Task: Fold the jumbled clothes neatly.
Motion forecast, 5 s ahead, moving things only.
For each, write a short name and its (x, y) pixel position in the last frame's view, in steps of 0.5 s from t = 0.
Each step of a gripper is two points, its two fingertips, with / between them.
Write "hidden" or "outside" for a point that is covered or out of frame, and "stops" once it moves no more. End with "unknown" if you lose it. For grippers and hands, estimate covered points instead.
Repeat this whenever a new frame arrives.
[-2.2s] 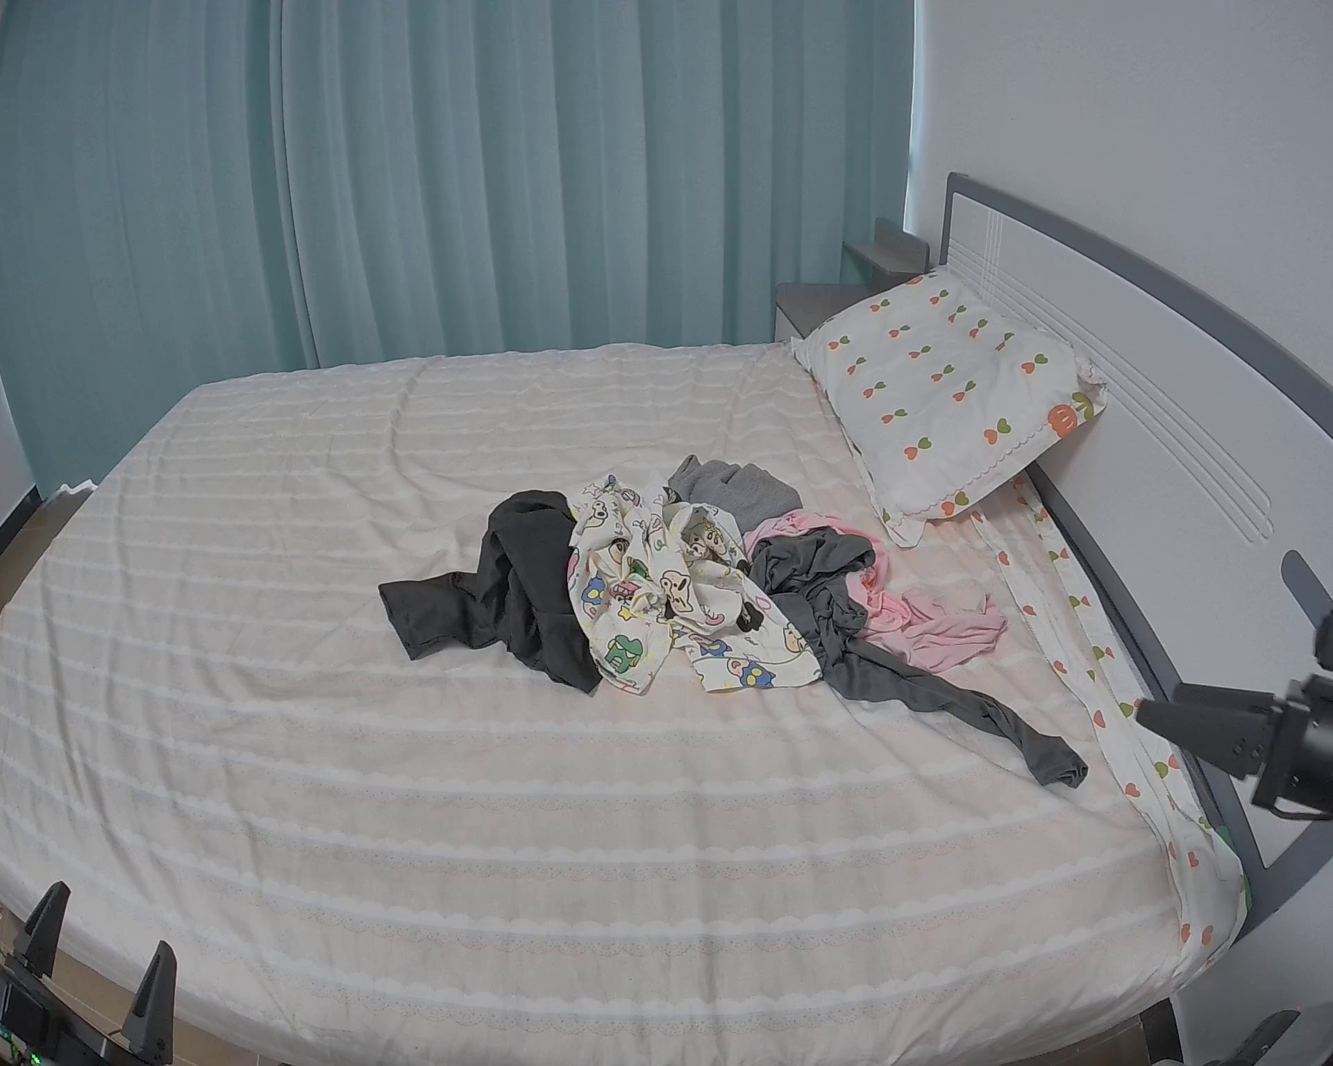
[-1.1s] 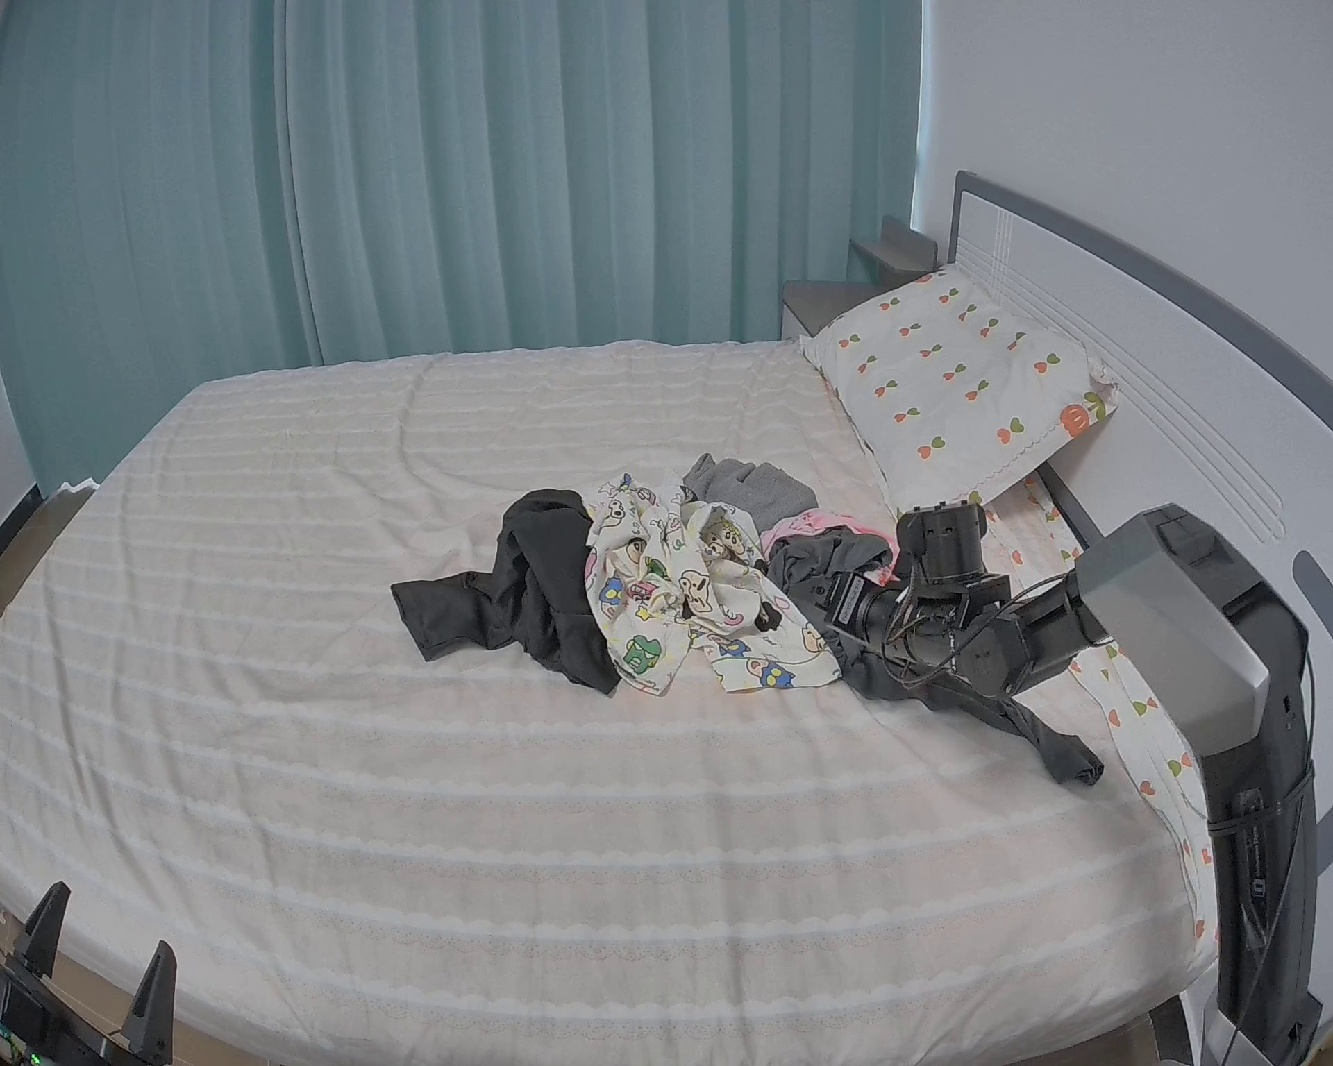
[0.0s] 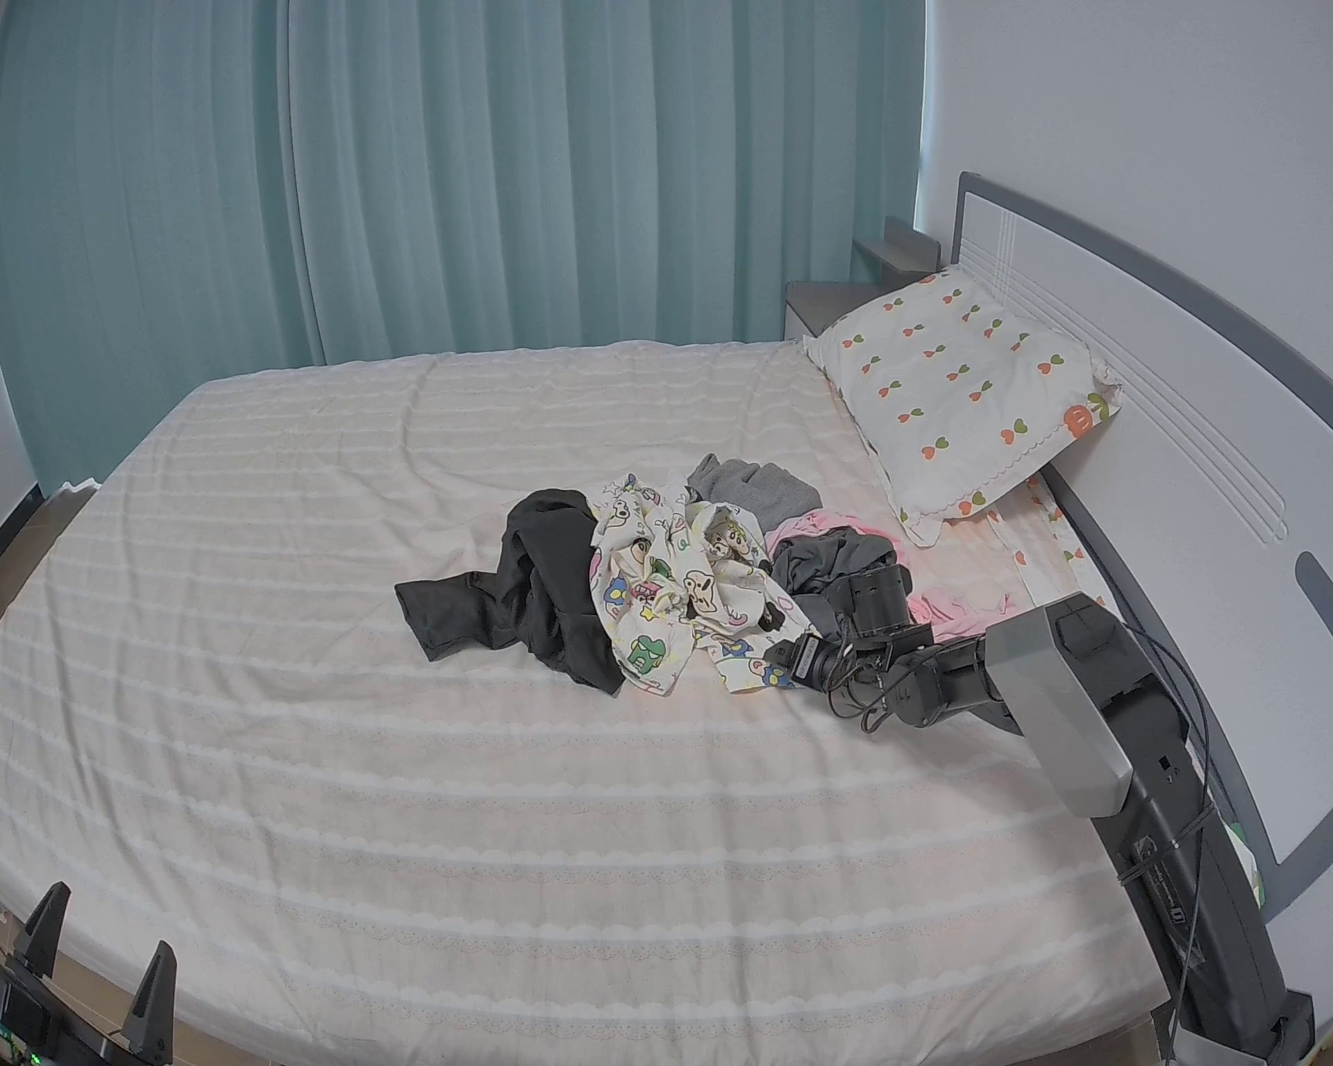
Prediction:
white cartoon-print pajama shirt: (694, 589) (694, 590) (696, 591) (697, 589) (703, 597) (712, 610) (721, 620) stops
robot's right gripper: (771, 666)/(839, 695) (776, 683)/(845, 711) (838, 685)/(843, 687) (846, 611)/(849, 613) (868, 675)/(872, 676) (913, 739)/(917, 739) (865, 702)/(940, 709) (808, 699)/(888, 687) (798, 696)/(874, 683) (786, 706)/(860, 692) (805, 718)/(809, 718)

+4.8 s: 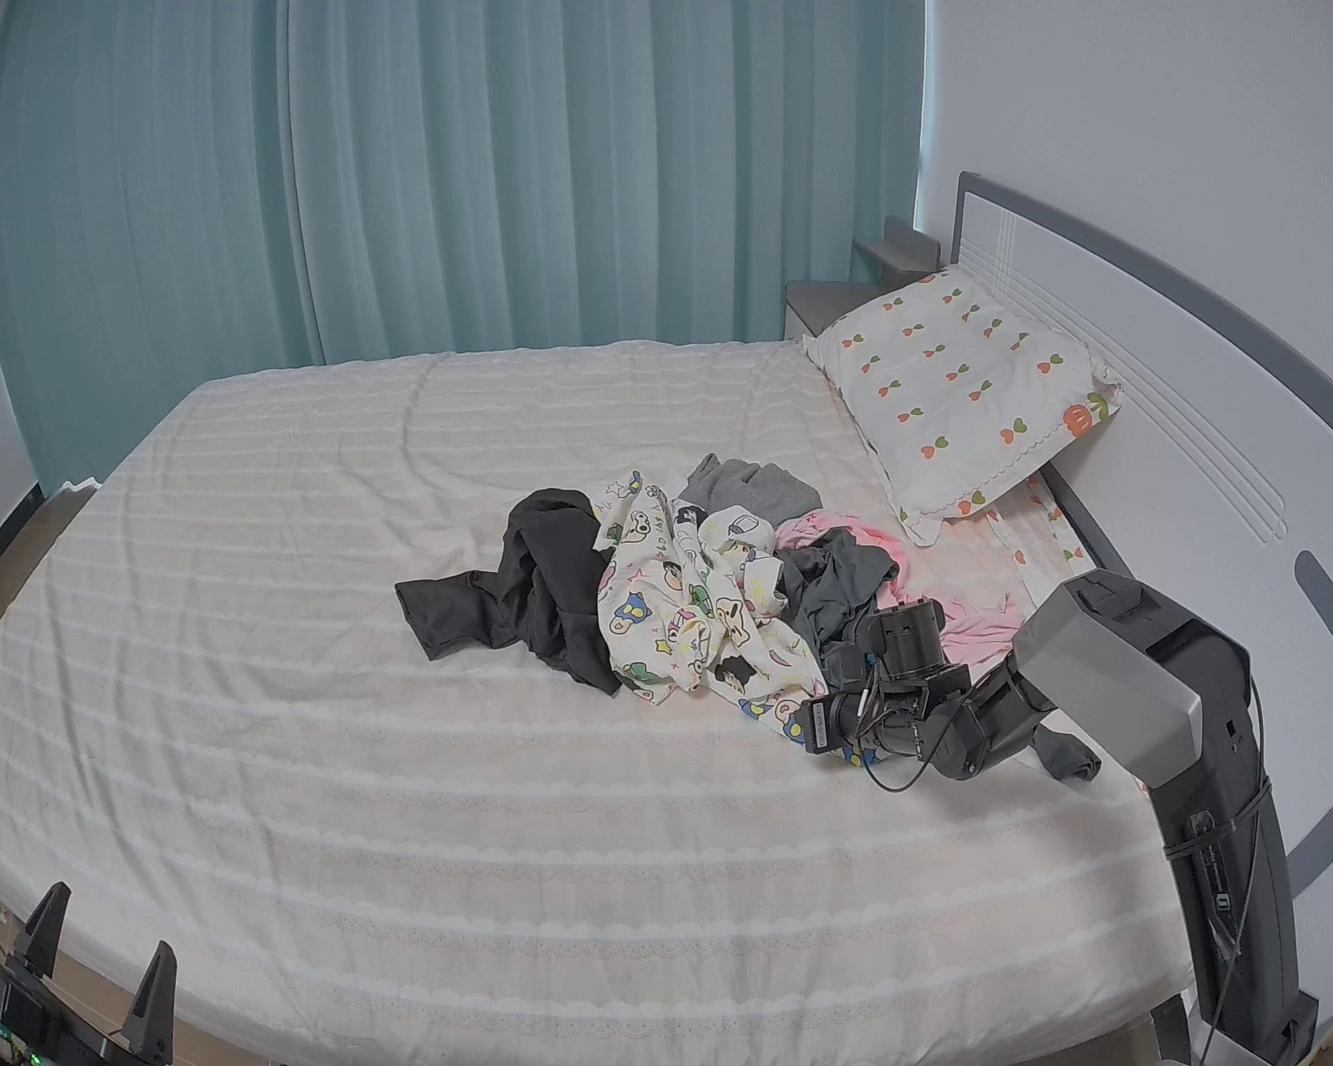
white cartoon-print pajama shirt: (721, 620) (717, 625) (721, 629) (720, 629) (719, 631) (717, 632) (726, 656) (741, 682) (752, 710) (741, 697) (721, 679)
robot's left gripper: (68, 889)/(165, 944) (68, 889)/(165, 944) (68, 888)/(165, 944) (68, 888)/(165, 944) (68, 888)/(165, 944) (68, 888)/(165, 944) (68, 888)/(165, 944) (65, 884)/(159, 940) (64, 732)/(136, 821) (320, 705)/(405, 757) (504, 819)/(589, 864)
robot's right gripper: (807, 712)/(818, 709) (808, 736)/(812, 735) (826, 718)/(830, 717) (769, 696)/(843, 697) (746, 715)/(808, 709) (773, 708)/(776, 708) (777, 743)/(780, 744) (815, 743)/(818, 743) (810, 696)/(813, 696) (757, 618)/(761, 618) (702, 484)/(706, 486)

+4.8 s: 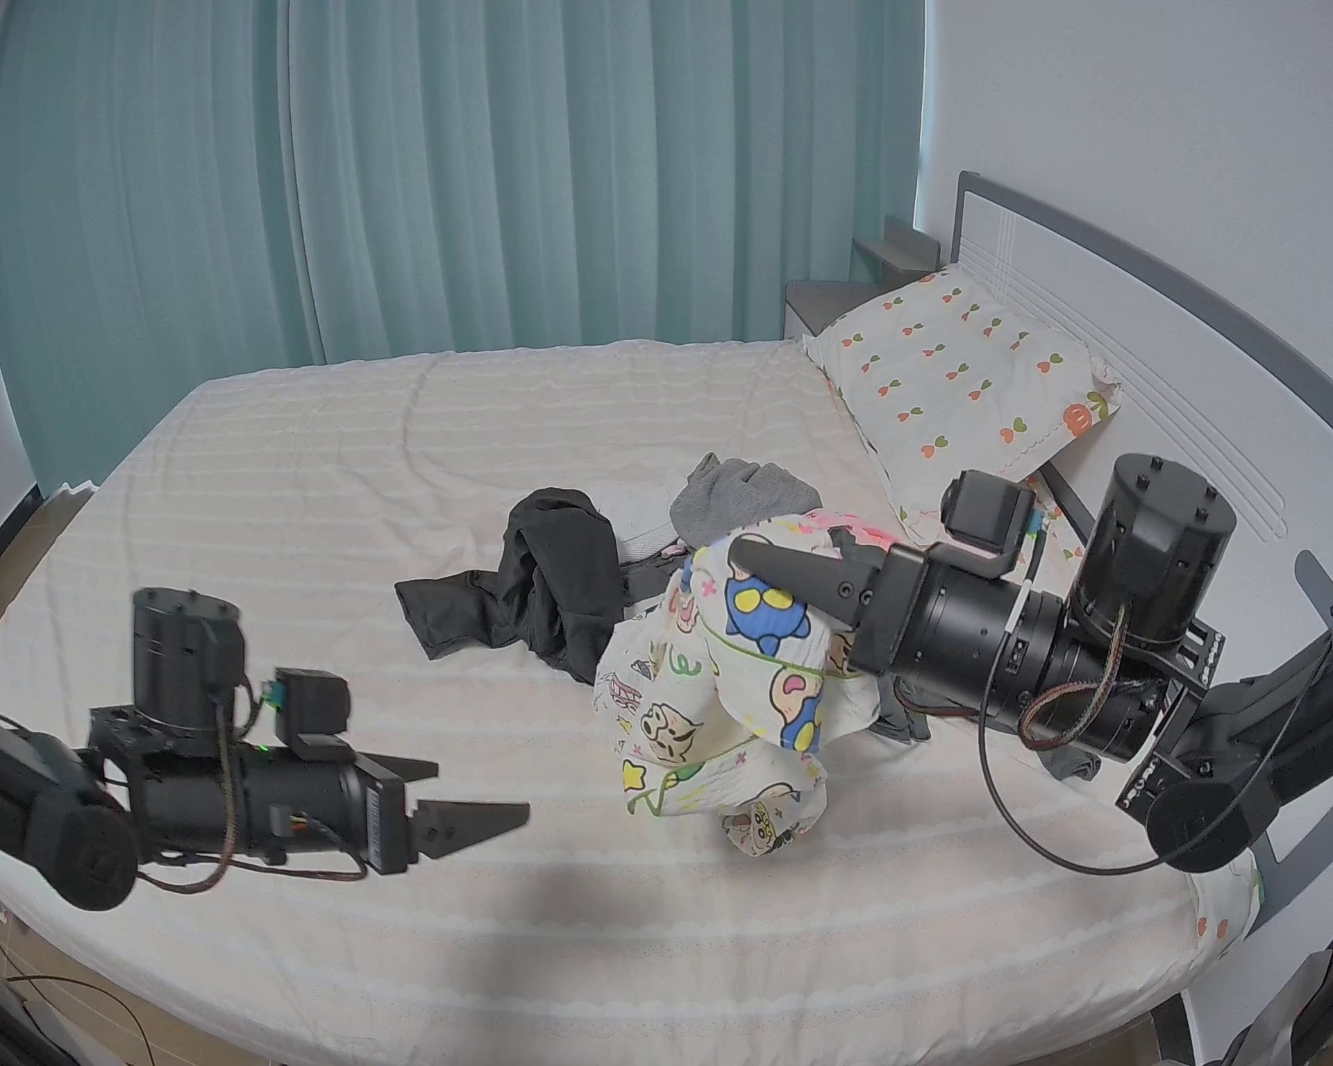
white cartoon-print pajama shirt: (733, 679) (704, 679) (694, 683) (697, 696) (711, 708) (748, 736) (754, 739) (733, 717) (712, 696) (704, 685) (712, 670)
robot's left gripper: (452, 789)/(538, 830) (536, 821)/(625, 860) (555, 813)/(648, 836) (579, 800)/(669, 814) (620, 793)/(624, 793) (543, 751)/(547, 750) (481, 657)/(484, 655) (390, 577)/(393, 574) (380, 570)/(383, 567) (406, 596)/(409, 594) (411, 602)/(414, 599)
robot's right gripper: (732, 532)/(736, 533) (677, 478)/(681, 480) (661, 488)/(665, 491) (664, 509)/(667, 511) (719, 528)/(723, 530) (822, 564)/(825, 567) (937, 592)/(939, 593) (1011, 456)/(1013, 458) (1026, 483)/(1028, 485) (1019, 507)/(1021, 509) (1015, 511)/(1017, 513)

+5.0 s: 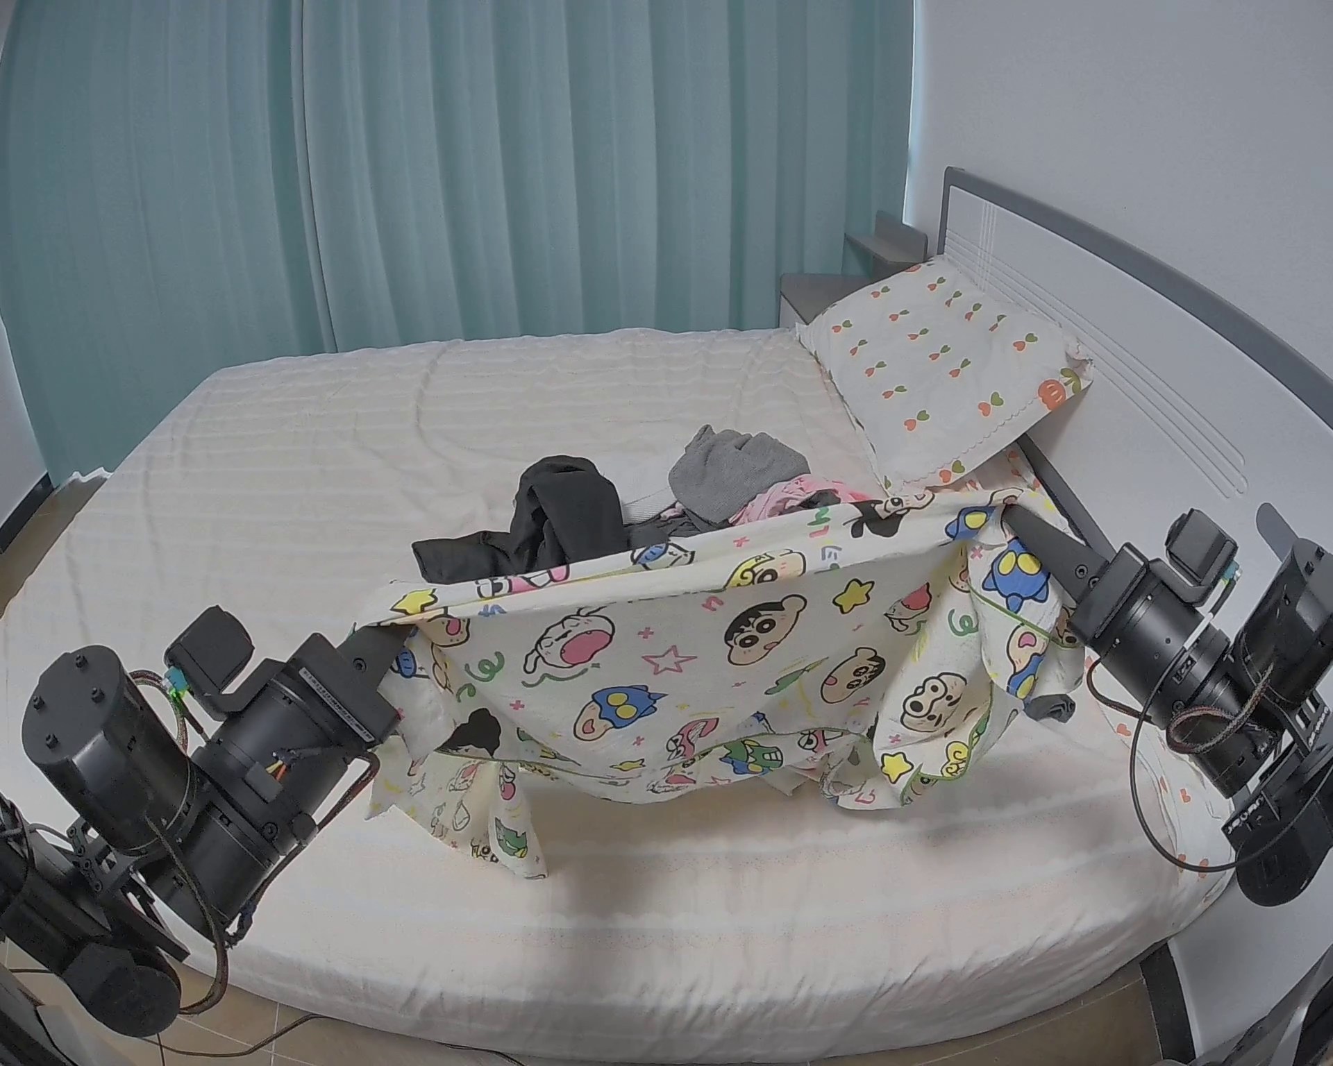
white cartoon-print pajama shirt: (712, 670) (706, 670) (702, 678) (695, 678) (692, 678) (692, 679) (692, 679) (693, 678) (702, 660) (719, 664) (736, 689)
robot's left gripper: (411, 602)/(414, 599) (392, 589)/(395, 587) (370, 574)/(374, 571) (351, 566)/(354, 563) (345, 562)/(348, 560) (345, 563)/(348, 560) (344, 560)/(347, 557) (344, 560)/(347, 557) (345, 558)/(348, 555) (332, 546)/(336, 543) (308, 521)/(311, 519)
robot's right gripper: (1015, 511)/(1017, 513) (1012, 510)/(1014, 512) (1012, 509)/(1014, 511) (1009, 510)/(1011, 512) (1006, 509)/(1008, 512) (1004, 509)/(1006, 511) (1005, 506)/(1007, 508) (1010, 499)/(1012, 501) (1036, 479)/(1038, 481) (1092, 464)/(1093, 465) (1162, 464)/(1161, 464)

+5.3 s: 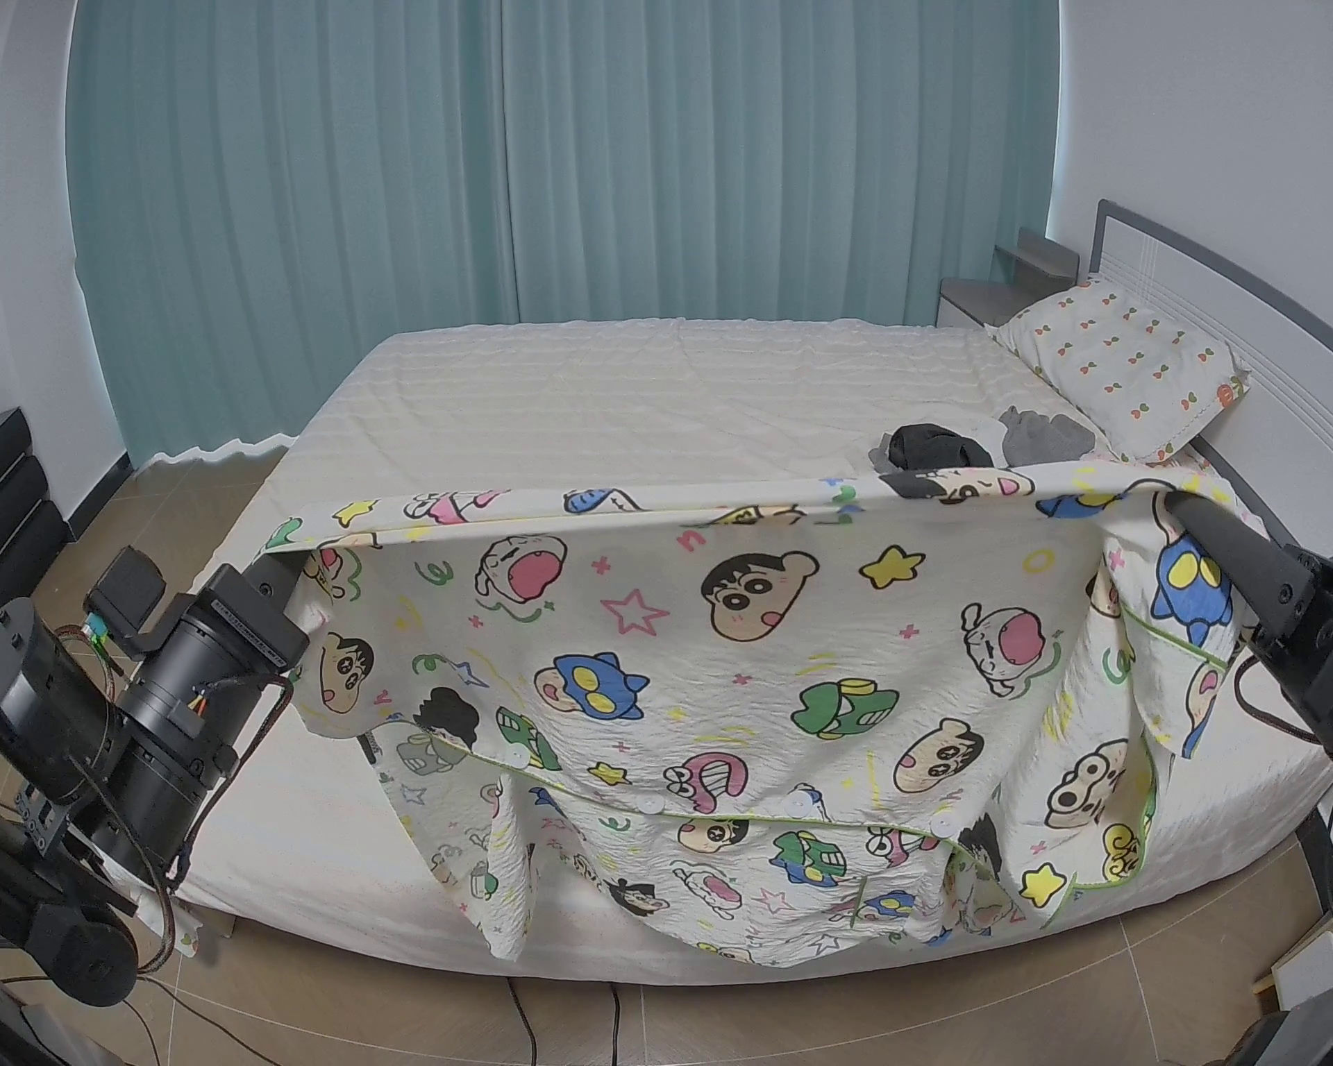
white cartoon-print pajama shirt: (746, 704) (770, 719) (771, 734) (757, 743) (744, 753) (732, 762) (738, 765) (750, 766) (743, 796) (735, 827) (731, 832)
robot's left gripper: (302, 520)/(305, 518) (323, 604)/(327, 603) (306, 637)/(310, 636) (309, 694)/(313, 693) (301, 714)/(302, 713) (300, 657)/(302, 654) (357, 641)/(360, 638) (435, 584)/(439, 581) (504, 599)/(508, 596) (535, 635)/(538, 633) (520, 642)/(529, 638)
robot's right gripper: (1185, 486)/(1183, 486) (1174, 496)/(1172, 497) (1145, 516)/(1145, 517) (1135, 521)/(1134, 523) (1128, 522)/(1128, 523) (1129, 520)/(1129, 521) (1107, 516)/(1108, 517) (1048, 493)/(1049, 495) (964, 532)/(967, 533) (914, 590)/(918, 592) (882, 573)/(928, 618)

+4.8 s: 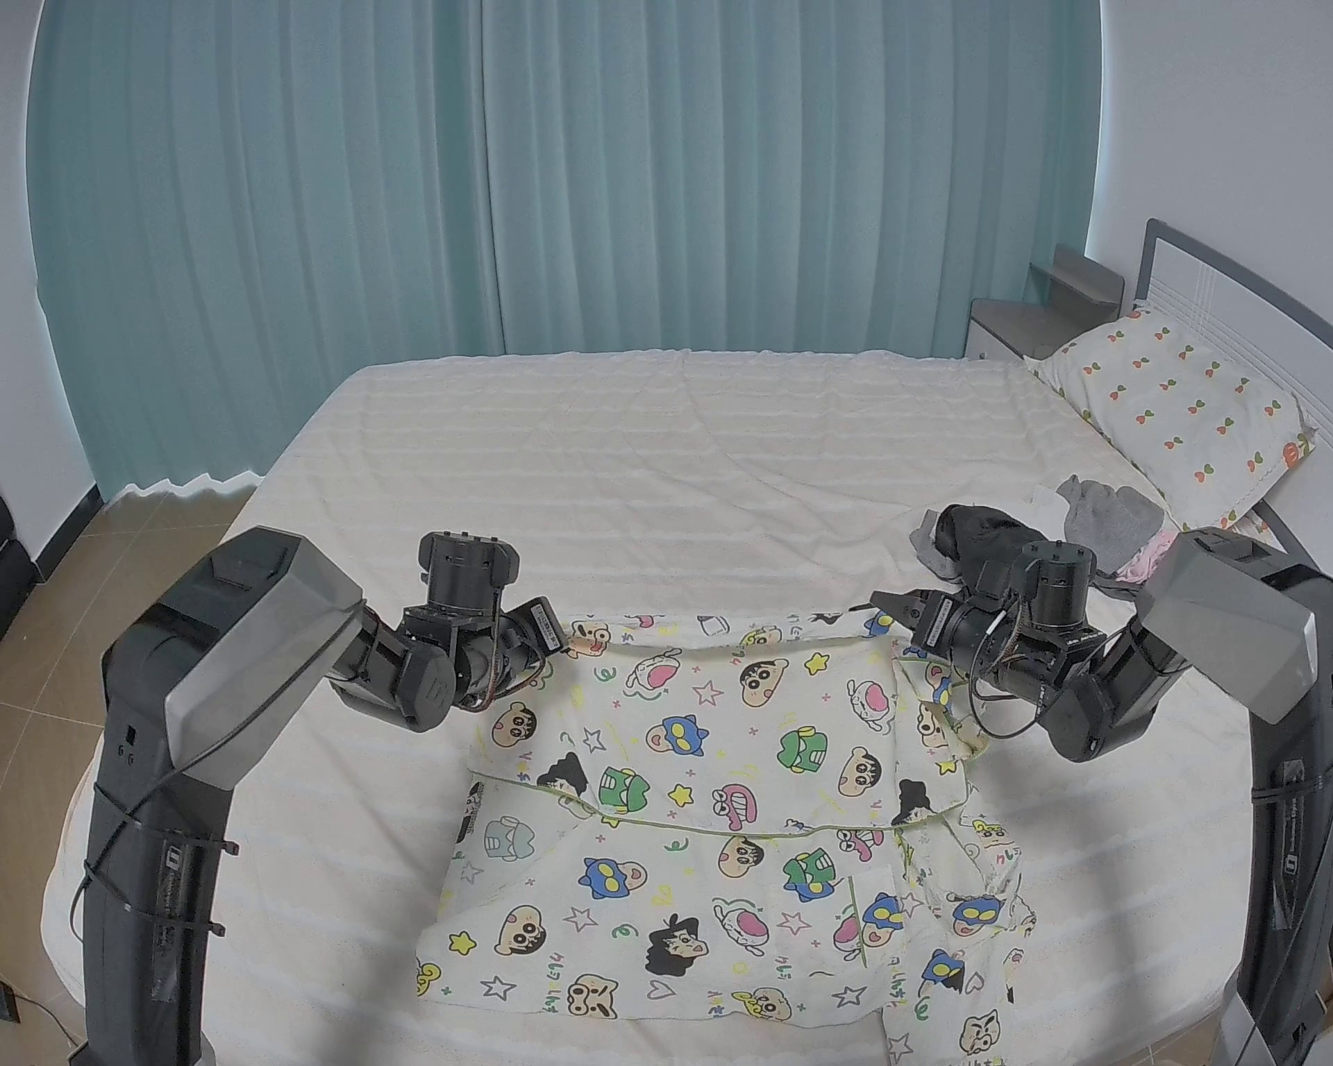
robot's left gripper: (531, 634)/(535, 632) (480, 661)/(549, 625) (446, 671)/(514, 633) (438, 690)/(504, 642) (426, 725)/(490, 672) (407, 747)/(454, 670) (406, 770)/(442, 684) (407, 773)/(441, 689) stops
robot's right gripper: (877, 591)/(929, 618) (897, 541)/(929, 603) (920, 531)/(941, 606) (933, 584)/(978, 642) (942, 648)/(997, 694) (965, 692)/(1016, 735) (979, 761)/(1028, 786) (956, 778)/(1010, 799) (975, 800)/(999, 809) (1004, 801)/(1007, 802) (1056, 814)/(1058, 815)

